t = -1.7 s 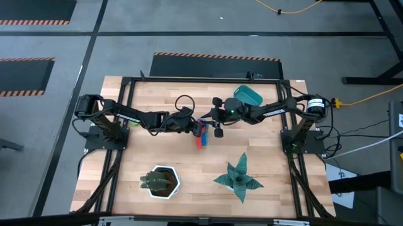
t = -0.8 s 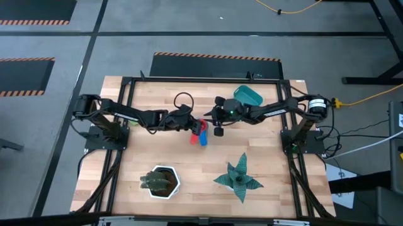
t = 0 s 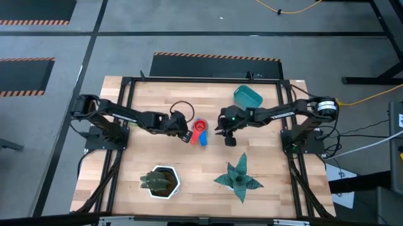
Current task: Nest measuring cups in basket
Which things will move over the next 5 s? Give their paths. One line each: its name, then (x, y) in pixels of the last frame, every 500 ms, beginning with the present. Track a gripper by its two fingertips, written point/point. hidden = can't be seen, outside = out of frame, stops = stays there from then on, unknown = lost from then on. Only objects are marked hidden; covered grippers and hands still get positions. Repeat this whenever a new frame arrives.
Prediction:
robot's left gripper: (184, 129)/(186, 131) (193, 137)/(195, 138) (198, 137)/(200, 138) (196, 133)/(199, 134) (174, 111)/(176, 114) (142, 107)/(145, 109) (132, 113)/(135, 116) (134, 115)/(136, 118) (131, 116)/(133, 119) stops
robot's right gripper: (216, 134)/(215, 130) (209, 142)/(209, 138) (205, 142)/(204, 138) (210, 139)/(209, 135) (212, 131)/(211, 127) stops

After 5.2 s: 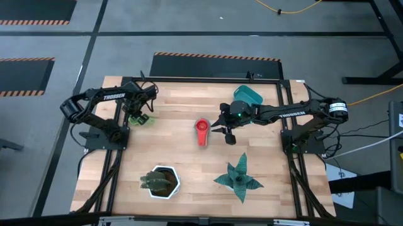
green measuring cup: (141, 120) (141, 120) (141, 120) (140, 120) (139, 119) (147, 127) (163, 127) (181, 126) stops
robot's left gripper: (129, 115)/(131, 118) (132, 114)/(135, 116) (133, 114)/(135, 116) (132, 117)/(134, 119) (132, 121)/(135, 123) (143, 130)/(145, 131) (158, 130)/(160, 131) (179, 122)/(180, 122) (180, 119)/(182, 121) (173, 124)/(176, 126) (174, 125)/(177, 128)

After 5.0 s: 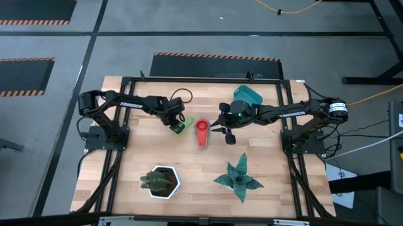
green measuring cup: (183, 126) (183, 126) (190, 120) (197, 115) (204, 109) (205, 121) (206, 126) stops
robot's left gripper: (174, 125)/(177, 128) (175, 124)/(176, 125) (174, 121)/(174, 121) (176, 105)/(176, 105) (198, 103)/(198, 103) (202, 118)/(202, 118) (202, 118)/(202, 119) (202, 118)/(202, 119) (202, 117)/(202, 120) (202, 120)/(202, 122) (200, 134)/(199, 135)
robot's right gripper: (211, 130)/(211, 126) (211, 130)/(211, 126) (212, 130)/(211, 126) (217, 121)/(216, 117) (220, 105)/(221, 102) (217, 111)/(218, 107) (211, 123)/(211, 119) (211, 126)/(211, 122) (211, 126)/(211, 122) (213, 117)/(214, 113) (218, 115)/(219, 111)

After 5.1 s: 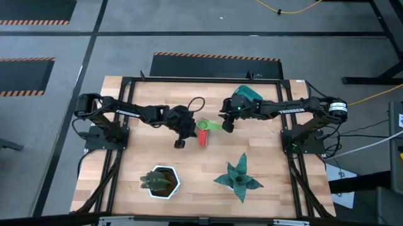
robot's left gripper: (197, 136)/(197, 137) (189, 142)/(189, 143) (194, 146)/(194, 146) (197, 140)/(197, 140) (200, 138)/(200, 138) (199, 138)/(199, 138) (200, 138)/(200, 138) (200, 138)/(200, 138) (200, 138)/(200, 138) (200, 127)/(200, 127) (199, 126)/(200, 127)
robot's right gripper: (219, 115)/(220, 112) (222, 118)/(223, 115) (220, 118)/(221, 114) (215, 127)/(215, 124) (209, 137)/(210, 134) (205, 138)/(206, 135) (208, 140)/(209, 137) (214, 135)/(215, 132) (221, 128)/(222, 125) stops

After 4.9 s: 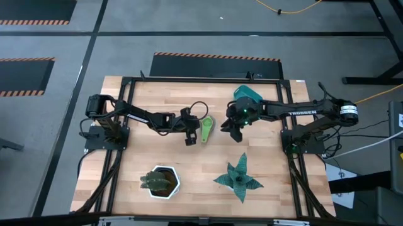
red measuring cup: (207, 129) (207, 129) (207, 129) (207, 129) (207, 129) (207, 129) (207, 128) (207, 128) (206, 127) (207, 126) (215, 121)
gray measuring cup: (207, 127) (207, 127) (207, 127) (207, 127) (207, 127) (207, 127) (207, 127) (207, 127) (207, 126) (208, 125) (216, 120)
green measuring cup: (206, 129) (206, 129) (206, 129) (206, 129) (206, 129) (206, 128) (206, 128) (206, 128) (205, 127) (206, 125) (214, 120)
robot's right gripper: (221, 130)/(221, 127) (221, 133)/(223, 123) (220, 135)/(224, 127) (217, 135)/(221, 132) (205, 138)/(210, 136) (199, 139)/(203, 137) (199, 139)/(203, 137) (200, 139)/(203, 138) stops

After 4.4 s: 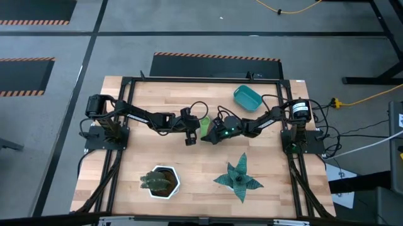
red measuring cup: (205, 127) (213, 122) (221, 117) (230, 113) (244, 110) (248, 107) (250, 106) (252, 105) (249, 107) (249, 107) (244, 112)
gray measuring cup: (206, 126) (214, 121) (222, 116) (231, 112) (244, 110) (248, 107) (251, 107) (253, 106) (250, 107) (250, 107) (246, 112)
green measuring cup: (205, 126) (213, 121) (220, 116) (229, 112) (242, 109) (247, 106) (249, 105) (251, 105) (248, 106) (247, 106) (244, 112)
robot's right gripper: (201, 139)/(203, 138) (202, 138)/(203, 138) (207, 131)/(208, 131) (223, 121)/(224, 121) (234, 119)/(234, 120) (238, 113)/(238, 114) (239, 114)/(240, 114) (241, 112)/(242, 113) (238, 114)/(239, 115) (239, 116)/(240, 117) (236, 122)/(237, 122)

